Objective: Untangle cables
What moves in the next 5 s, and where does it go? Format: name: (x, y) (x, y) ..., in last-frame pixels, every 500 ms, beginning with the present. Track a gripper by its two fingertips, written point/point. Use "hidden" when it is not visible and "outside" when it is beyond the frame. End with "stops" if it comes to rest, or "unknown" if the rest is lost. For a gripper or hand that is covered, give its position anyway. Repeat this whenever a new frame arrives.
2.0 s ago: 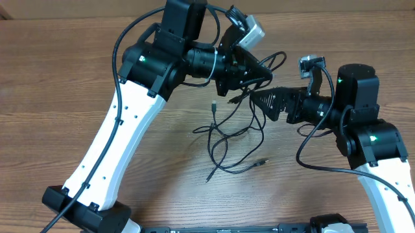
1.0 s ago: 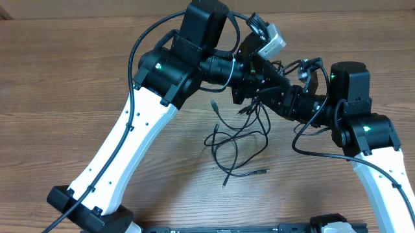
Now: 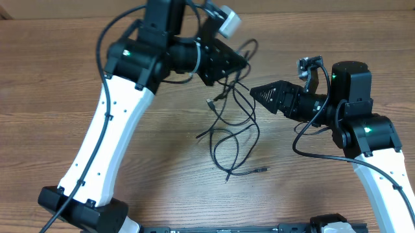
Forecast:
black cable: (231, 88) (248, 101) (255, 106) (257, 106) (260, 108) (268, 97) (263, 84) (248, 94) (242, 109) (249, 112) (255, 116)
black cable: (237, 135) (240, 138) (241, 140) (243, 140) (243, 140) (252, 130) (261, 126) (257, 128) (252, 130) (255, 133) (258, 137)
black cable: (234, 128) (236, 129) (236, 130) (238, 130) (239, 130) (243, 127) (254, 129) (253, 129) (247, 127) (250, 129) (252, 132)
robot's left gripper: (247, 64)/(247, 64) (274, 77)/(274, 77) (292, 85)/(292, 85) (295, 89)/(295, 89) (298, 93)/(298, 93) (283, 88)/(283, 88) (254, 67)/(254, 67) (222, 47)/(222, 47) (245, 60)/(245, 60) (270, 81)/(270, 82) (285, 93)/(285, 93)
robot's right gripper: (253, 93)/(269, 99) (251, 94)/(262, 105) (250, 93)/(258, 104) (251, 94)/(258, 103) (257, 98)/(257, 98) (269, 92)/(269, 92) (274, 88)/(274, 88) (272, 93)/(272, 93) (283, 98)/(301, 117) (272, 95)/(286, 100) (270, 92)/(279, 88)

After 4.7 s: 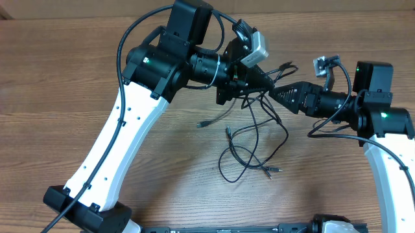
black cable: (252, 113) (257, 117) (258, 116) (256, 111) (254, 113) (250, 113) (251, 112) (252, 112) (250, 114) (249, 110) (236, 98)
black cable: (256, 134) (259, 138) (259, 141) (259, 140) (261, 141) (260, 140) (259, 137) (258, 137) (254, 138) (247, 141) (243, 142)
robot's left gripper: (274, 86)/(274, 86) (292, 99)/(292, 100) (254, 52)/(254, 52) (233, 57)/(234, 57) (262, 70)/(262, 70) (268, 69)/(269, 69) (275, 70)/(275, 70) (280, 70)/(280, 70) (284, 73)/(284, 73) (287, 71)/(287, 71) (248, 40)/(248, 40)
robot's right gripper: (271, 94)/(284, 96) (273, 89)/(276, 86) (272, 95)/(272, 95) (271, 101)/(271, 100) (269, 97)/(276, 91) (279, 96)/(302, 102) (292, 99)/(321, 104) (278, 114)/(301, 113) (265, 119)/(286, 112) (256, 125)/(262, 122) (257, 125)/(257, 125)

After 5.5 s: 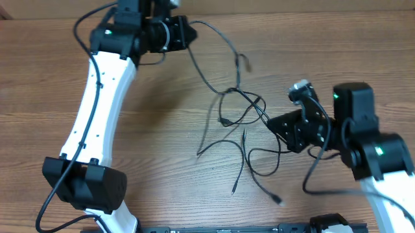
black cable: (215, 91) (197, 95) (208, 93) (230, 96) (240, 102) (244, 104) (221, 98) (202, 96) (223, 93) (246, 101) (250, 92)
black cable: (258, 144) (225, 122) (223, 120) (238, 125) (243, 126) (244, 127) (236, 128) (226, 126) (231, 127) (242, 129) (247, 127)
black cable: (249, 129) (217, 118) (218, 114) (233, 118) (238, 121) (239, 121) (232, 120) (220, 116) (224, 118) (238, 122) (241, 123)
robot's left gripper: (193, 33)/(193, 33) (159, 34)/(159, 34) (216, 46)/(216, 46) (258, 59)/(258, 59) (269, 65)/(269, 65) (272, 68)/(272, 68) (228, 40)/(228, 40) (210, 54)/(210, 54) (242, 55)/(242, 55) (281, 71)/(281, 71) (274, 66)/(274, 66)
robot's right gripper: (271, 123)/(271, 123) (297, 117)/(300, 116) (264, 100)/(294, 92) (249, 81)/(273, 73) (252, 62)/(270, 61) (257, 65)/(258, 65) (258, 66)/(258, 66) (263, 84)/(263, 84) (260, 78)/(269, 76) (255, 76)/(269, 76) (262, 75)/(262, 75)

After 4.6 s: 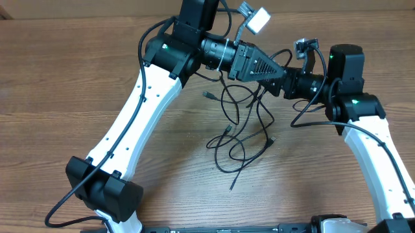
black cable: (250, 104) (250, 89) (244, 88) (237, 88) (239, 89) (243, 92) (247, 94) (246, 95) (251, 89) (249, 89) (244, 86)
black cable: (244, 129) (248, 127) (249, 127) (251, 127) (252, 127) (254, 128) (255, 128) (254, 127) (251, 126) stops
robot's left gripper: (282, 72)/(282, 72) (261, 58)/(261, 58) (226, 55)/(226, 55) (227, 42)/(228, 42) (244, 72)/(244, 72) (259, 84)/(259, 85) (270, 78)/(270, 78) (260, 68)/(260, 68) (269, 54)/(269, 55) (274, 66)/(274, 66) (267, 65)/(267, 65)
robot's right gripper: (257, 76)/(268, 76) (263, 72)/(263, 72) (262, 80)/(262, 80) (259, 84)/(259, 84) (259, 82)/(259, 82) (259, 82)/(259, 82) (260, 84)/(260, 84) (260, 84)/(260, 84) (256, 86)/(256, 86) (260, 83)/(260, 83) (264, 82)/(263, 81)

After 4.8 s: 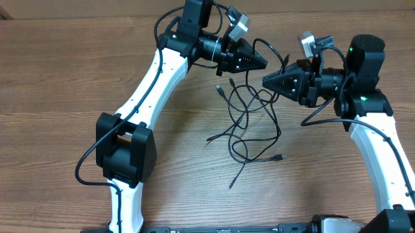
black cable: (248, 88) (238, 83) (229, 78) (221, 74) (215, 69) (205, 64) (175, 55) (145, 46) (104, 56) (73, 107) (47, 134)
black cable: (252, 126) (247, 125) (241, 123) (236, 121) (235, 121) (233, 120) (232, 121) (231, 121) (226, 121) (222, 121) (221, 120)
black cable: (241, 123) (239, 121) (237, 119) (235, 117) (235, 116) (234, 116) (232, 116) (230, 115) stops
robot's left gripper: (267, 65)/(267, 65) (265, 60)/(265, 60) (254, 27)/(254, 27) (240, 21)/(240, 21) outside (206, 35)/(206, 35) (207, 9)/(207, 9) outside outside outside outside
robot's right gripper: (264, 82)/(263, 81) (256, 86)/(256, 86) (239, 104)/(248, 103) (256, 107)/(281, 112) (267, 99)/(292, 109) (272, 100)/(298, 111) (274, 98)/(300, 104) (273, 98)/(301, 99) (273, 99)/(301, 100) (273, 100)/(301, 101) (273, 103)/(300, 104)

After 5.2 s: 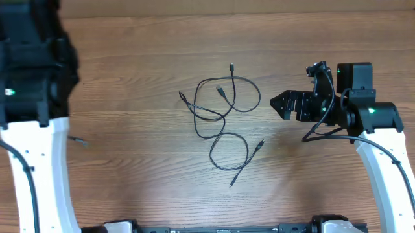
black cable: (36, 133) (31, 138) (26, 144) stops
black cable: (222, 120) (222, 120) (222, 120) (222, 120) (222, 120) (222, 120) (222, 120) (211, 109) (183, 31) (86, 52) (58, 72)
robot's left gripper: outside outside (5, 129)/(27, 102) (62, 93)/(88, 77) (171, 70)/(191, 88) (195, 91)/(196, 120) (198, 90)/(198, 117) (183, 92)/(183, 92) outside outside (15, 32)/(15, 32)

